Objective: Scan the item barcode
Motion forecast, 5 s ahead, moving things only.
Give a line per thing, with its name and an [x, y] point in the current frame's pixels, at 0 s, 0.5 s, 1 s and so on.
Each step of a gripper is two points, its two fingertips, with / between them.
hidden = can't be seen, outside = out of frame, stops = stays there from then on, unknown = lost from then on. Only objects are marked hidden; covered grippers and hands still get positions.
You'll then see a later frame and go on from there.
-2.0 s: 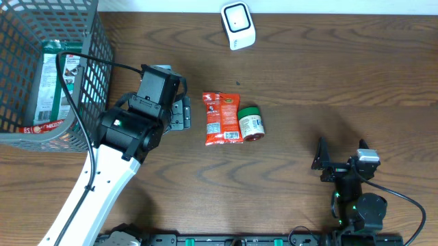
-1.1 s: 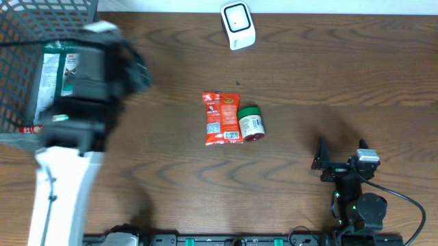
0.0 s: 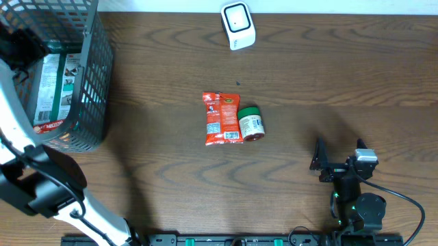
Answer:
light teal wipes packet: hidden hidden hidden hidden hidden hidden hidden [58, 48] [44, 31] [129, 66] [165, 101]
robot's left gripper: [24, 64]/[46, 48] [44, 67]/[67, 56] [55, 76]/[77, 68] [70, 82]/[91, 77] [77, 84]/[90, 81] [81, 87]/[92, 85] [87, 84]/[88, 83] [60, 53]/[62, 53] [13, 30]/[15, 30] [139, 69]/[141, 69] [169, 103]/[171, 102]

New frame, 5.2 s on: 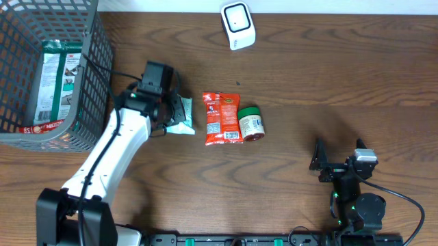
light teal wipes packet: [179, 115] [187, 121] stops
robot's left gripper: [171, 115]/[173, 114] [179, 122]/[180, 122] [173, 124]/[192, 123] [181, 120]/[183, 120] [175, 133]/[187, 133] [181, 124]/[183, 124] [191, 142]/[192, 143] [194, 124]/[195, 124] [193, 135]/[195, 135] [188, 121]/[202, 122] [39, 40]/[69, 27]

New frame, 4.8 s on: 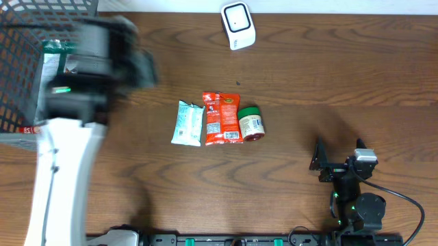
green and white 3M package: [58, 85] [58, 85] [58, 85] [58, 85] [52, 77] [43, 64] [33, 52] [23, 45] [58, 55] [164, 58] [231, 63]
robot's left gripper: [121, 65]/[148, 61] outside/[19, 40] [22, 72]/[49, 59] [52, 86]/[79, 80] [58, 90]/[84, 84] [67, 88]/[69, 88] [30, 47]/[32, 47] [4, 31]/[6, 30] [51, 39]/[53, 38] [167, 56]/[169, 56] [225, 62]/[227, 62]
robot's right gripper: [320, 139]/[355, 140] [320, 139]/[355, 140] [320, 139]/[355, 140] [320, 139]/[355, 140] [320, 139]/[355, 140] [320, 139]/[355, 140] [320, 139]/[355, 140] [320, 139]/[355, 140] [320, 139]/[355, 140] [321, 137]/[357, 138] [319, 133]/[357, 129]

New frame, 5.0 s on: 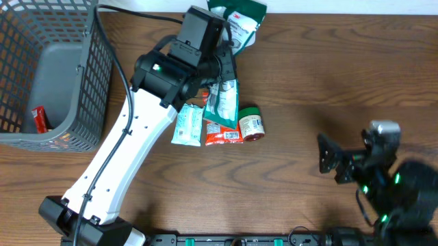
green and white 3M package: [231, 63] [244, 68] [252, 72] [259, 74] [283, 72] [307, 77] [292, 99] [283, 113] [280, 118] stops
robot's left gripper: [225, 62]/[227, 62] [239, 69]/[241, 69] [247, 74]/[249, 74] [249, 76]/[251, 76] [222, 61]/[252, 62] [160, 78]/[196, 79] [156, 94]/[193, 98] [157, 93]/[194, 98] [157, 93]/[194, 98] [155, 92]/[193, 97] [98, 84]/[137, 77]
robot's right gripper: [319, 133]/[357, 129] [272, 124]/[288, 115] [237, 116]/[259, 106] [240, 104]/[240, 104] [262, 102]/[262, 102] [301, 106]/[301, 106] [292, 123]/[292, 123] [286, 133]/[288, 134] [288, 136]/[302, 140] [297, 122]/[309, 125] [295, 114]/[310, 117]

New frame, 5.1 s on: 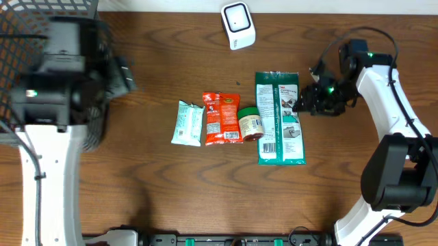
thin red stick sachet: hidden [42, 123] [42, 123] [42, 123] [42, 123] hidden hidden [19, 100] [40, 69] [97, 55] [147, 55]
robot's left gripper: [78, 85]/[116, 73] [7, 79]/[35, 55] [11, 104]/[43, 85] [29, 121]/[52, 108] [36, 124]/[49, 117] [40, 130]/[53, 122] [43, 131]/[45, 130] [7, 97]/[8, 96] [32, 69]/[33, 68] [123, 55]/[124, 55] [162, 59]/[163, 59]
robot's right gripper: [294, 109]/[309, 112] [273, 110]/[300, 112] [299, 104]/[328, 111] [300, 104]/[329, 111] [300, 104]/[329, 111] [300, 104]/[329, 111] [300, 104]/[329, 111] [300, 104]/[329, 111] [300, 104]/[329, 111] [300, 104]/[329, 111] [299, 98]/[327, 105]

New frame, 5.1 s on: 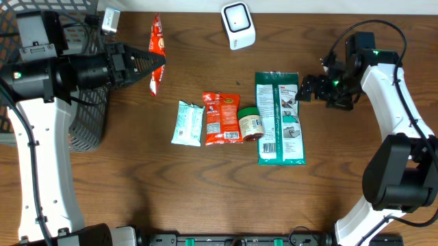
thin red stick sachet: [157, 55] [165, 64] [178, 77] [183, 86] [184, 94] [176, 103] [174, 106] [174, 108] [174, 108] [174, 109] [171, 107]
robot's left gripper: [163, 59]/[163, 59] [168, 66]/[169, 66] [177, 81]/[179, 80] [185, 87]/[186, 86] [189, 99]/[190, 99] [169, 109]/[170, 109] [168, 115]/[169, 115] [179, 116]/[180, 115] [166, 112]/[184, 111] [173, 108]/[174, 108] [166, 106]/[167, 106]
robot's right gripper: [296, 97]/[324, 105] [285, 93]/[307, 102] [292, 98]/[318, 104] [296, 98]/[323, 104] stops

